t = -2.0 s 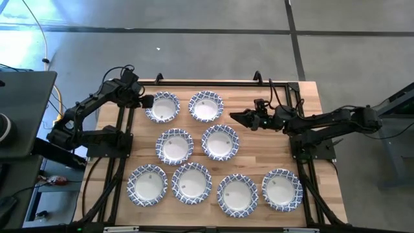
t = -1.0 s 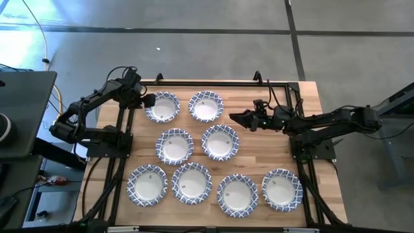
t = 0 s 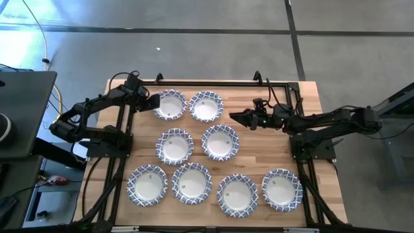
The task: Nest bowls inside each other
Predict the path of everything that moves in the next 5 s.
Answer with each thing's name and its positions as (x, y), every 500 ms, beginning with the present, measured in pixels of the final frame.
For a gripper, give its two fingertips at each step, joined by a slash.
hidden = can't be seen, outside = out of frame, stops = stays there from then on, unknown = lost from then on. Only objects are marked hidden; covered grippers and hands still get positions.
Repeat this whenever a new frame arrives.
blue patterned paper bowl: (169, 104) (171, 104) (173, 104) (173, 104) (175, 106) (175, 106) (175, 106) (176, 101) (176, 94) (180, 95) (186, 102)
robot's left gripper: (154, 108)/(159, 107) (155, 108)/(158, 107) (157, 106)/(159, 106) (157, 106)/(159, 106) (159, 106)/(161, 106) (159, 104)/(160, 104) (160, 103)/(160, 103) (160, 102)/(160, 102) (162, 91)/(162, 91) (163, 90)/(164, 90) (171, 99)/(171, 99)
robot's right gripper: (230, 116)/(229, 115) (230, 114)/(230, 113) (230, 115)/(230, 114) (230, 116)/(230, 114) (229, 117)/(230, 115) (229, 117)/(230, 115) (229, 117)/(230, 116) (229, 118)/(230, 116) (229, 118)/(230, 117) (230, 116)/(230, 114) (233, 107)/(232, 105)

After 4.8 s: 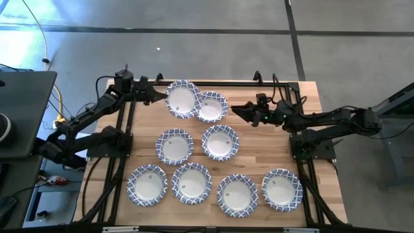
blue patterned paper bowl: (183, 99) (191, 107) (200, 118) (209, 129) (215, 134) (217, 137) (218, 138) (218, 137) (221, 139) (223, 142) (224, 144)
robot's left gripper: (168, 96)/(168, 96) (175, 102)/(175, 102) (183, 113)/(183, 113) (194, 121)/(194, 121) (202, 126)/(202, 126) (203, 129)/(203, 129) (204, 131)/(204, 131) (204, 130)/(204, 130) (209, 130)/(209, 130) (211, 135)/(212, 135) (207, 137)/(210, 136)
robot's right gripper: (232, 110)/(231, 107) (235, 104)/(234, 102) (246, 101)/(243, 97) (248, 102)/(244, 97) (254, 100)/(250, 95) (253, 101)/(249, 95) stops

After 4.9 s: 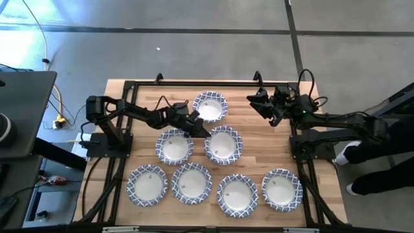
robot's left gripper: (208, 137)/(211, 136) (201, 126)/(204, 125) (186, 104)/(190, 103) (189, 106)/(193, 104) (193, 106)/(197, 104) (191, 105)/(195, 103) (191, 106)/(196, 104) (191, 107)/(195, 105) (194, 109)/(199, 107) (195, 108)/(198, 107) (197, 106)/(197, 106)
robot's right gripper: (250, 103)/(247, 97) (249, 103)/(246, 98) (242, 106)/(240, 102) stops

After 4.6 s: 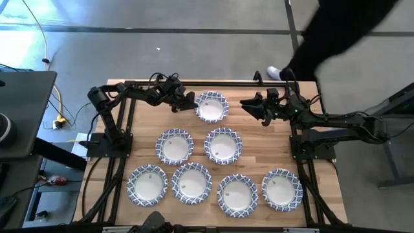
blue patterned paper bowl: (212, 107) (215, 108) (218, 109) (222, 111) (224, 129) (224, 135) (224, 142) stops
robot's left gripper: (196, 108)/(198, 107) (197, 106)/(198, 106) (203, 100)/(203, 100) (206, 108)/(206, 108) (209, 124)/(209, 124) (208, 135)/(208, 135) (209, 136)/(209, 136) (209, 136)/(209, 136) (208, 136)/(211, 135) (207, 132)/(211, 133) (201, 126)/(206, 127)

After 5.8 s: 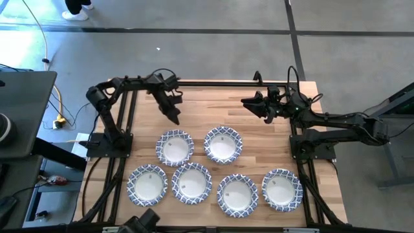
blue patterned paper bowl: (175, 148) (175, 148) (175, 148) (175, 148) (177, 146) (181, 138) (190, 126) (204, 124) (217, 133) (224, 140) (225, 139)
robot's left gripper: (175, 122)/(178, 125) (171, 127)/(174, 129) (173, 130)/(176, 134) (174, 132)/(175, 133) (175, 131)/(175, 131) (176, 124)/(176, 124) (186, 109)/(186, 109) (196, 109)/(196, 109) (210, 117)/(210, 117) (218, 126)/(218, 126) (218, 126)/(219, 127)

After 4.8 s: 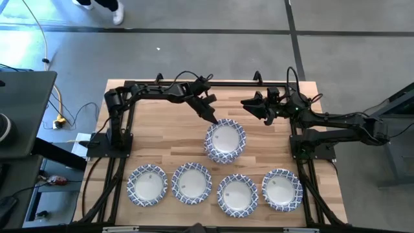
robot's left gripper: (218, 125)/(218, 125) (218, 127)/(218, 127) (216, 127)/(216, 127) (215, 126)/(216, 128) (202, 124)/(205, 128) (190, 134)/(191, 138) (190, 150)/(189, 154) (189, 152)/(188, 155) (187, 140)/(187, 143) (188, 120)/(188, 122) (186, 106)/(185, 110)
robot's right gripper: (243, 106)/(241, 102) (243, 106)/(241, 102) (243, 106)/(241, 102) (243, 106)/(241, 102) (243, 107)/(241, 103) (243, 108)/(241, 104) (243, 109)/(241, 105) (250, 130)/(245, 128) (257, 145)/(256, 144) (257, 158)/(258, 157) (251, 169)/(253, 166)

